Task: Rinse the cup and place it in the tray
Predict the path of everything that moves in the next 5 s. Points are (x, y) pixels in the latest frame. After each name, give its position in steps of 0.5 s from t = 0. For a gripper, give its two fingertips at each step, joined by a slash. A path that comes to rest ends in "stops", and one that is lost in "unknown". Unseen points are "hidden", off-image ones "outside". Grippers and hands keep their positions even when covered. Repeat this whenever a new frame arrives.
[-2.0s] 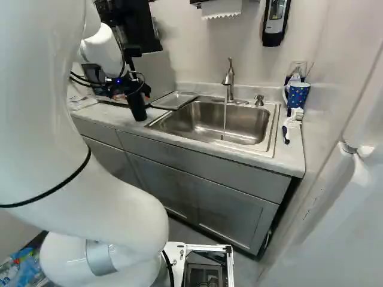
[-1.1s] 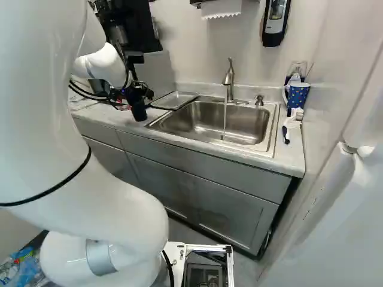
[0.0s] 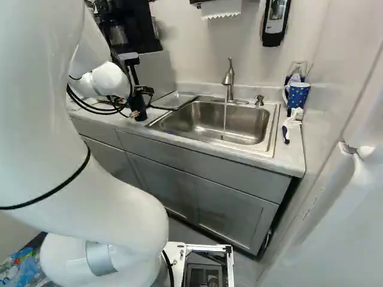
black robot gripper: (129, 97)/(149, 99) (128, 99)/(148, 101) (128, 100)/(148, 101) (128, 100)/(148, 102) (129, 102)/(149, 104) (129, 103)/(149, 105) (129, 103)/(149, 105) (129, 105)/(149, 107) (129, 105)/(149, 107) (130, 105)/(148, 107) (131, 106)/(145, 107)

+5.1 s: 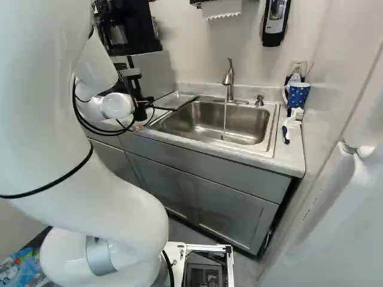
dark blue cup: (138, 107) (139, 106) (141, 105) (145, 101) (152, 94) (159, 91) (169, 89) (178, 88) (187, 87) (196, 86) (201, 85)
black robot gripper: (132, 106)/(145, 107) (133, 105)/(147, 106) (135, 104)/(148, 105) (139, 99)/(152, 101) (145, 93)/(159, 94) (152, 89)/(166, 91) (162, 87)/(176, 89) (172, 86)/(185, 88) (181, 85)/(195, 87) (190, 84)/(204, 86) (194, 84)/(208, 85)

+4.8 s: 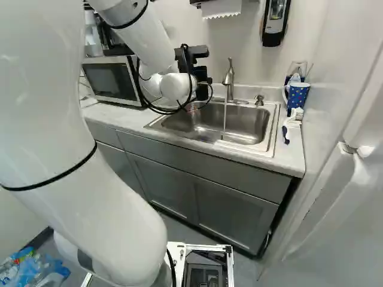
dark blue cup: (201, 85) (201, 85) (202, 90) (202, 96) (202, 100) (202, 103) (203, 102) (203, 103) (203, 106) (203, 107) (206, 110)
black robot gripper: (194, 84)/(208, 85) (194, 84)/(208, 85) (195, 88)/(209, 90) (195, 94)/(209, 96) (195, 98)/(209, 99) (196, 102)/(209, 103) (196, 100)/(210, 101) (197, 101)/(210, 102) (197, 104)/(211, 105) (197, 106)/(211, 107) (200, 108)/(214, 109)

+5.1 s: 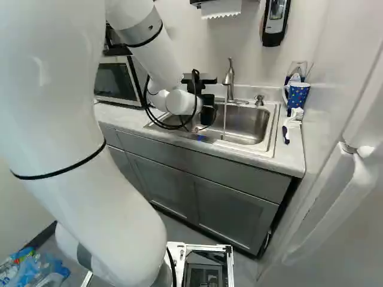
dark blue cup: (207, 110) (215, 112) (221, 113) stops
black robot gripper: (200, 108)/(214, 109) (208, 110)/(222, 111) (214, 111)/(228, 112) stops

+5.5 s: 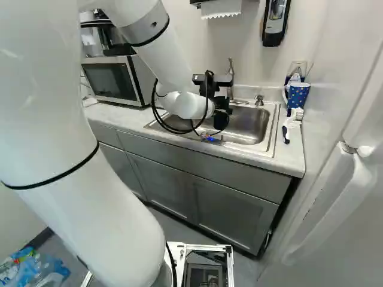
dark blue cup: (221, 113) (221, 113) (221, 113) (221, 113) (221, 113) (221, 113) (221, 113) (218, 113) (210, 112) (202, 108) (198, 101)
black robot gripper: (214, 111)/(228, 112) (214, 111)/(228, 112) (214, 111)/(228, 112) (214, 111)/(228, 112) (214, 111)/(228, 112) (214, 111)/(228, 112) (214, 111)/(228, 112) (211, 111)/(225, 112) (203, 110)/(217, 111) (195, 106)/(210, 107) (191, 100)/(205, 101)

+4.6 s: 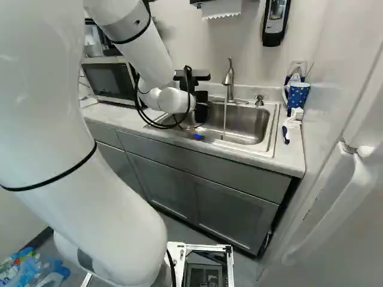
dark blue cup: (201, 107) (197, 100) (194, 96) stops
black robot gripper: (194, 105)/(208, 106) (190, 98)/(204, 99) (188, 94)/(202, 96) (188, 94)/(202, 96) (188, 93)/(202, 98) (190, 91)/(200, 100) (191, 89)/(198, 101) (193, 88)/(197, 101) (195, 87)/(195, 101) stops

